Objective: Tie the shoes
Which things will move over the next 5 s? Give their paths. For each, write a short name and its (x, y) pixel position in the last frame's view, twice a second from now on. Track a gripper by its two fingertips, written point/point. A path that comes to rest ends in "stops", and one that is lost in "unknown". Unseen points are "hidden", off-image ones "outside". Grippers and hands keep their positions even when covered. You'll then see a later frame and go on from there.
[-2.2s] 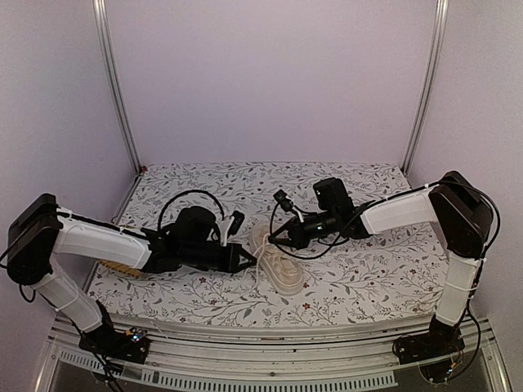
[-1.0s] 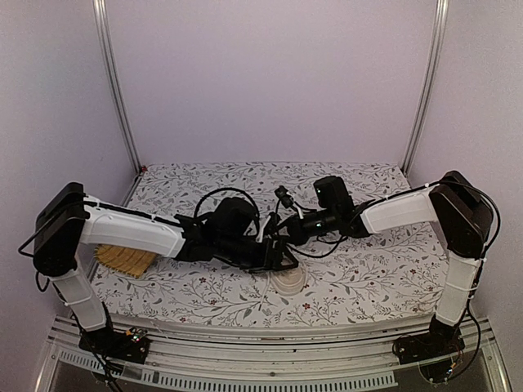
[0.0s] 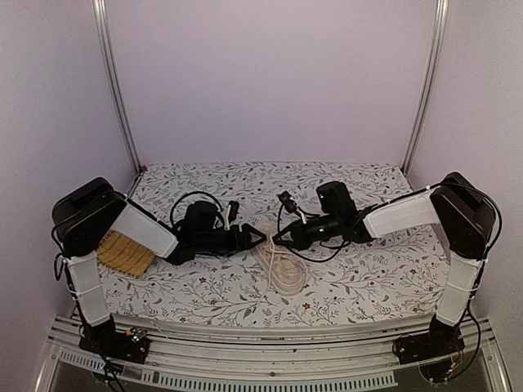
robot's left gripper: (251, 243)/(265, 237) (261, 238)/(274, 234) (255, 219)/(266, 218) (270, 229)/(276, 230) (275, 232)/(278, 232) (275, 236)/(275, 236) (273, 231)/(273, 231) (272, 230)/(272, 230) (275, 230)/(275, 230) (278, 238)/(278, 238) (279, 256)/(279, 256)
robot's right gripper: (273, 241)/(274, 241) (276, 241)/(276, 241) (276, 239)/(276, 239) (275, 238)/(276, 238) (276, 240)/(276, 240) (277, 234)/(288, 228) (285, 258)/(293, 251) (282, 266)/(285, 264) (283, 249)/(283, 249) (286, 242)/(287, 242) (279, 249)/(280, 248)

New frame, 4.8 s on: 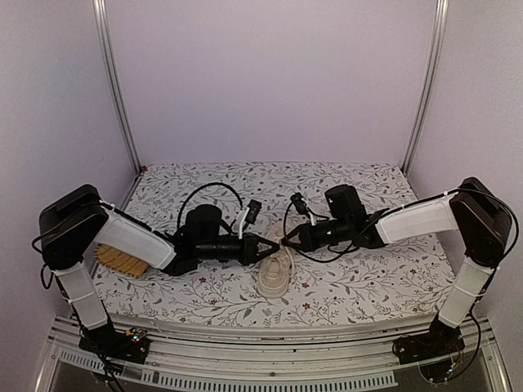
robot's left gripper: (279, 248)/(279, 248) (272, 259)/(277, 261) (271, 245)/(279, 247) (270, 249)/(273, 249) (276, 248)/(276, 248) (276, 249)/(276, 249) (264, 240)/(271, 240) (263, 237)/(269, 236) (269, 241)/(274, 240) (274, 241)/(276, 241) (273, 242)/(273, 242)
robot's right gripper: (282, 243)/(283, 243) (279, 254)/(280, 254) (279, 254)/(280, 254) (280, 254)/(280, 254) (281, 253)/(281, 253) (278, 250)/(279, 250) stops

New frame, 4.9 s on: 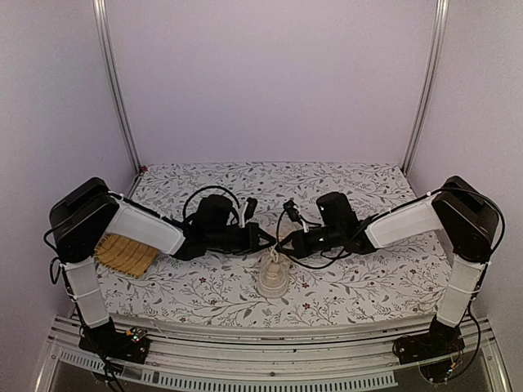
robot's left gripper: (274, 241)/(274, 241) (270, 242)/(270, 242) (271, 241)/(271, 241) (271, 241)/(271, 241) (267, 242)/(267, 242) (264, 239)/(264, 239) (255, 238)/(255, 238) (249, 242)/(249, 242) (246, 244)/(246, 244) (238, 246)/(248, 243) (194, 204)/(214, 199)
robot's right gripper: (276, 249)/(277, 249) (280, 246)/(291, 243) (264, 254)/(280, 247) (267, 256)/(276, 252) (281, 250)/(282, 249) (288, 242)/(289, 242) (303, 239)/(304, 239) (306, 244)/(307, 244) (308, 246)/(309, 246) (307, 242)/(317, 242) (334, 206)/(356, 209)

